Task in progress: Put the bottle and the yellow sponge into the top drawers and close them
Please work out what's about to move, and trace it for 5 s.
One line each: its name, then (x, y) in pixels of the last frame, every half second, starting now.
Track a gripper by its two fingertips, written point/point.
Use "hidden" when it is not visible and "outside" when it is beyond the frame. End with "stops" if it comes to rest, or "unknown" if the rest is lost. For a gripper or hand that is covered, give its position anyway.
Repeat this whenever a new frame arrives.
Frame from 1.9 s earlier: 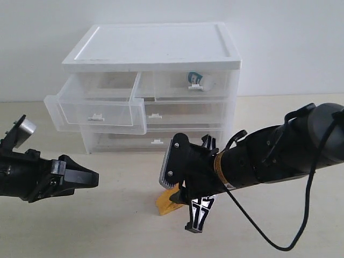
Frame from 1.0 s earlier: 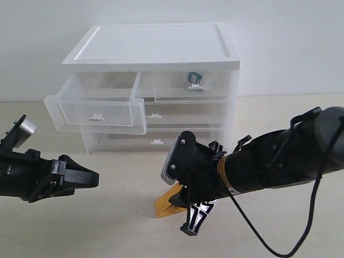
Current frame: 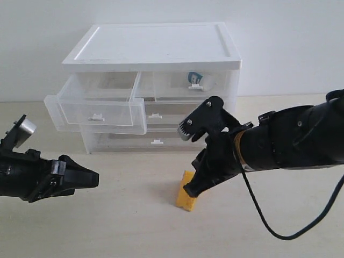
yellow wedge sponge: (188, 190) (189, 191) (193, 190) (201, 186) (200, 155) (151, 95) (119, 74) (101, 79) (109, 89) (112, 92) (113, 91)
robot's left gripper: (75, 188)/(98, 180) (77, 187)/(100, 179) (80, 187)/(101, 179) (80, 186)/(101, 180) (80, 183)/(102, 175) (81, 182)/(102, 175) (81, 182)/(102, 175) (82, 182)/(102, 175) (82, 182)/(102, 175) (82, 182)/(102, 175) (82, 185)/(103, 178)
robot's right gripper: (193, 166)/(199, 160) (180, 169)/(208, 171) (173, 180)/(199, 183) (186, 182)/(205, 181) (186, 143)/(205, 139) (136, 68)/(157, 69) (108, 47)/(129, 52) (85, 58)/(112, 62) (93, 57)/(121, 60) (84, 115)/(84, 115) (123, 130)/(124, 130)

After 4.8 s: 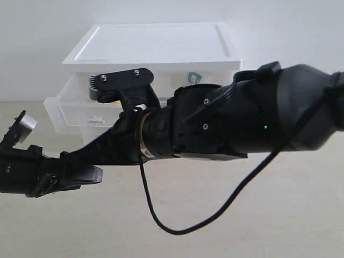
yellow wedge sponge: (112, 92) (114, 89) (116, 85) (119, 81) (122, 78) stops
small clear plastic drawer: (100, 106) (103, 100) (107, 94) (111, 88) (116, 84) stops
robot's left gripper: (82, 182)/(102, 175) (82, 183)/(103, 176) (82, 182)/(103, 176) (82, 182)/(103, 175) (83, 181)/(103, 174) (103, 187)/(104, 186) (91, 186)/(92, 186) (87, 185)/(87, 185) (65, 158)/(66, 159) outside outside
robot's right gripper: (109, 145)/(110, 145) (120, 89)/(120, 89) (112, 111)/(112, 111) (129, 83)/(129, 83) (136, 79)/(136, 79) (165, 85)/(166, 85) (208, 101)/(208, 101) stops

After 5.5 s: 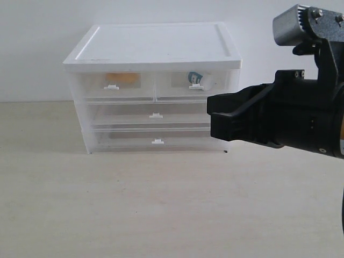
robot's right gripper: (210, 101)/(210, 101) (210, 101)/(210, 101) (210, 101)/(210, 101) (210, 101)/(210, 101) (210, 101)/(210, 101) (210, 101)/(210, 101) (210, 101)/(210, 101) (232, 108)/(232, 108) outside outside outside

